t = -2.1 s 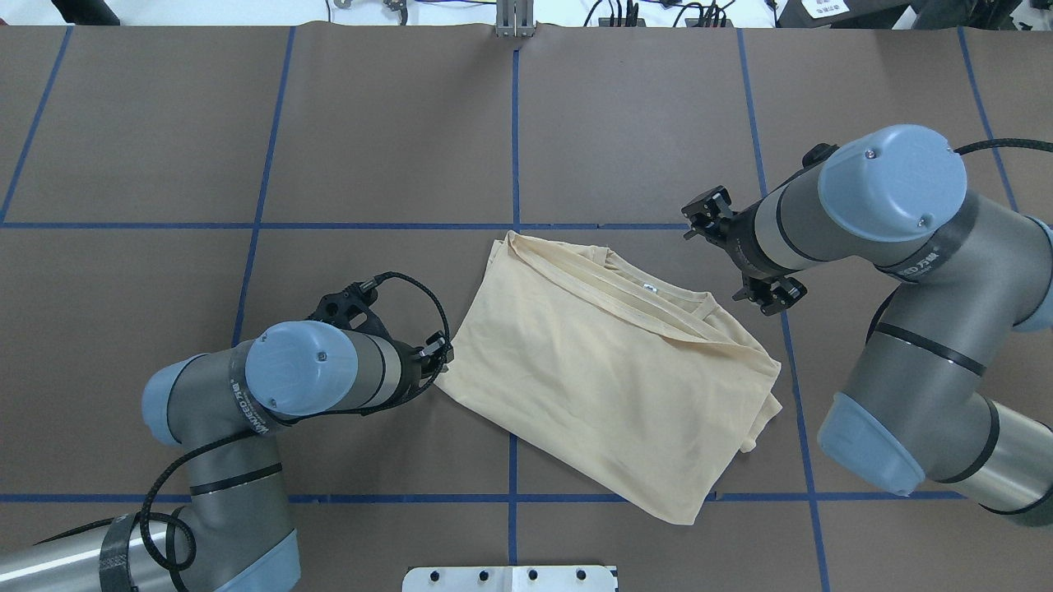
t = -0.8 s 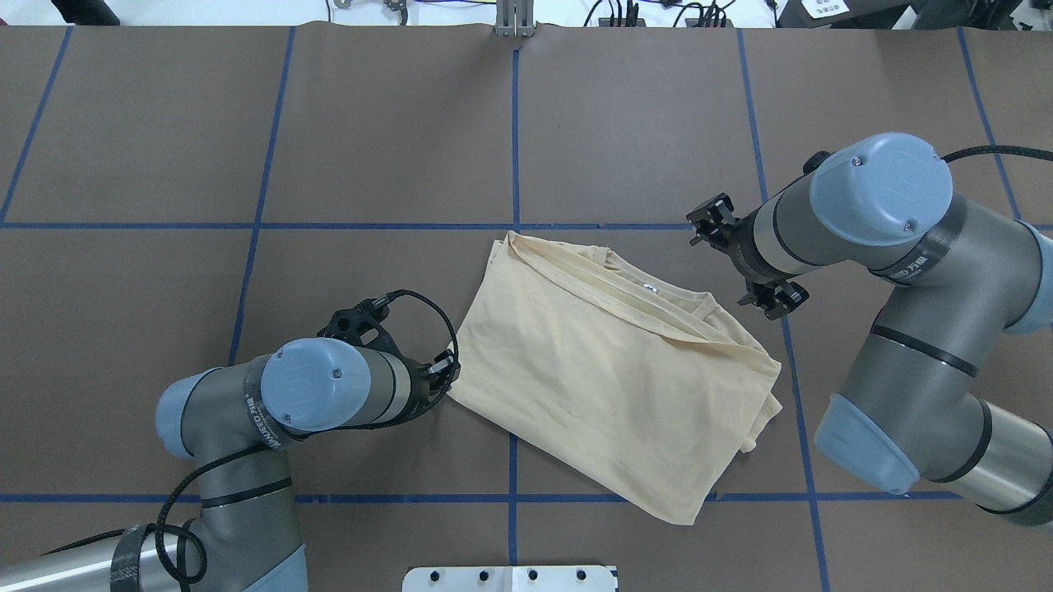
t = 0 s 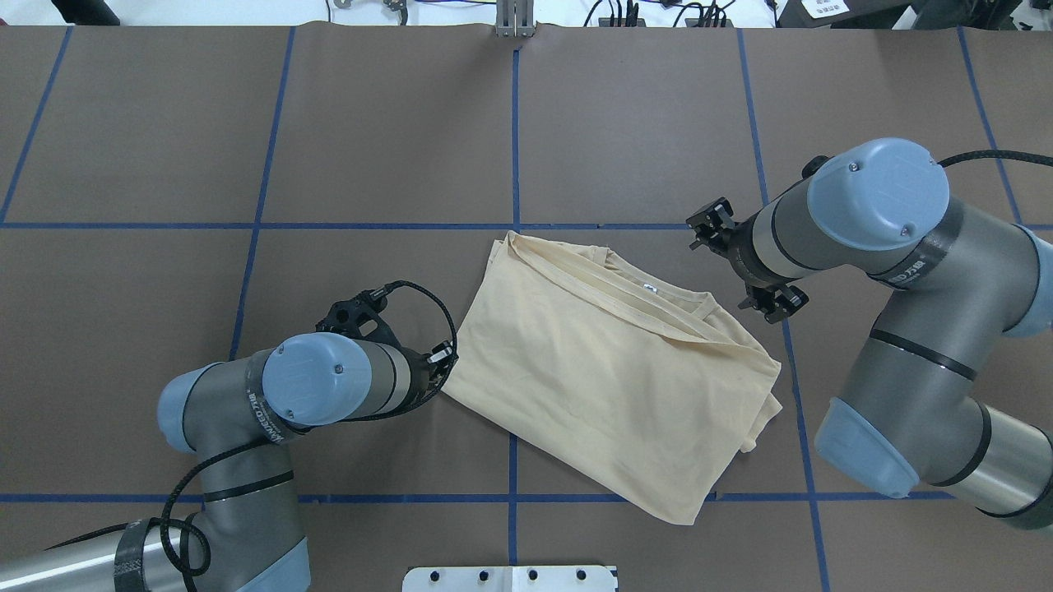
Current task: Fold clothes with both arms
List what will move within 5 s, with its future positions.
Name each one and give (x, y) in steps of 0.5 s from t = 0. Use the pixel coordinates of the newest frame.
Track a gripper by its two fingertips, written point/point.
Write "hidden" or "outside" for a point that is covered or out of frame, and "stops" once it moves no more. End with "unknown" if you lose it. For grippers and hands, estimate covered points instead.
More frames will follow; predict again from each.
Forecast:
cream shirt: (617, 367) (617, 367) (592, 354) (518, 304) stops
robot's left gripper: (431, 383)/(441, 376) (435, 372)/(436, 372) (421, 297)/(421, 297) (400, 165)/(405, 162) (372, 126)/(401, 111) (356, 132)/(386, 116) stops
robot's right gripper: (698, 247)/(743, 301) (698, 246)/(742, 300) (699, 246)/(744, 300) (695, 254)/(739, 306) (643, 296)/(686, 347) (588, 375)/(625, 430) (588, 391)/(620, 447) (597, 390)/(623, 436) (599, 392)/(623, 435) (604, 404)/(609, 414) (606, 405)/(607, 407)

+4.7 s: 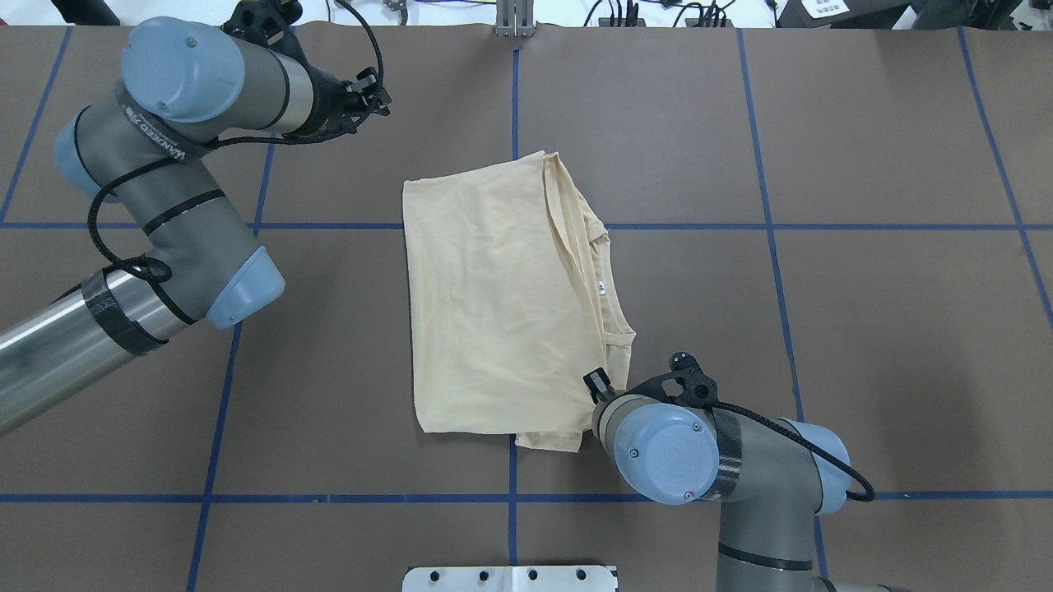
cream shirt: (515, 303) (516, 303) (516, 304) (517, 304) (517, 304) (517, 304) (517, 304) (517, 304) (518, 305) (527, 327) (535, 337)
robot's left gripper: (355, 126)/(386, 109) (348, 135)/(378, 118) (380, 257)/(406, 232) (406, 399)/(431, 374) (413, 426)/(437, 402) (425, 442)/(444, 423) (428, 445)/(446, 428) (437, 437)/(442, 433) (440, 433)/(441, 433) (439, 441)/(439, 441) (444, 443)/(444, 443)
robot's right gripper: (606, 408)/(607, 410) (608, 406)/(609, 408) (614, 410)/(615, 412) (614, 412)/(615, 414) (613, 412)/(614, 414) (614, 412)/(615, 414) (613, 412)/(614, 413) (615, 411)/(616, 413) (616, 412)/(617, 414) (635, 428)/(636, 430) (658, 407)/(659, 409)

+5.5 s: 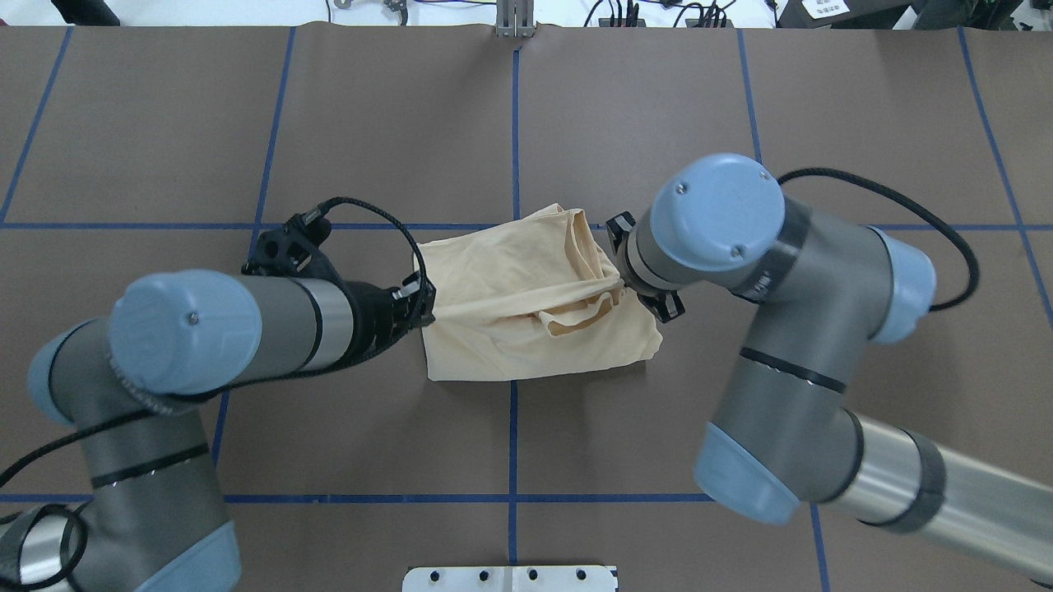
cream shirt: (536, 304) (522, 287) (517, 271) stops
robot's left gripper: (429, 319)/(430, 319) (418, 241)/(418, 241) (408, 211)/(410, 209) (352, 177)/(390, 152) (309, 174)/(361, 152) (180, 159)/(237, 159) outside/(28, 161) outside outside outside outside
robot's right gripper: (629, 281)/(631, 283) (592, 214)/(593, 215) (580, 189)/(582, 191) (608, 94)/(636, 123) (695, 87)/(744, 123) (855, 93)/(916, 115) (1049, 129)/outside outside outside stops

